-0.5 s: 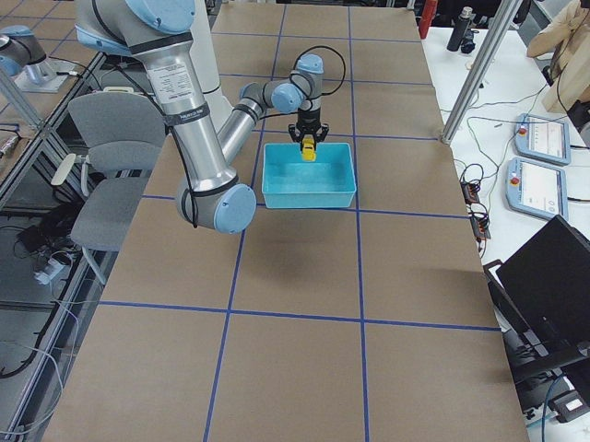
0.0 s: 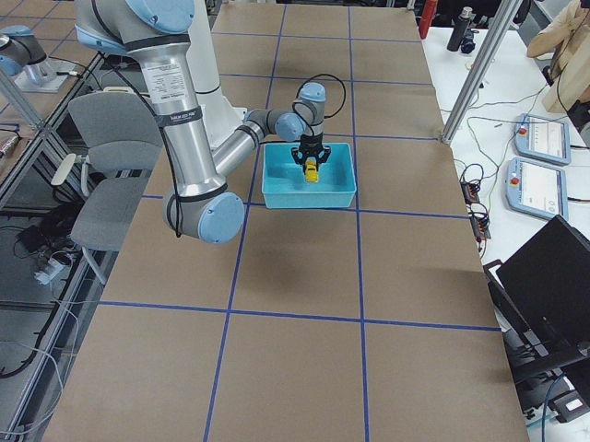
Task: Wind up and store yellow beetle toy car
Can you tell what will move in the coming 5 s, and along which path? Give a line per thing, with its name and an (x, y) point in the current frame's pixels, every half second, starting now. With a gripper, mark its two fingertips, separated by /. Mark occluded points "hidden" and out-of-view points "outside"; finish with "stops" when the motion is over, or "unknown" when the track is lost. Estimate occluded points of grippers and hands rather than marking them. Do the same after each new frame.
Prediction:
robot's right gripper: (305, 171)/(316, 171) (305, 176)/(317, 176) (300, 168)/(323, 167) (308, 188)/(334, 196) (323, 249)/(342, 273) (317, 303)/(321, 338) (333, 306)/(321, 338) (330, 314)/(317, 346) (332, 311)/(320, 344) stops

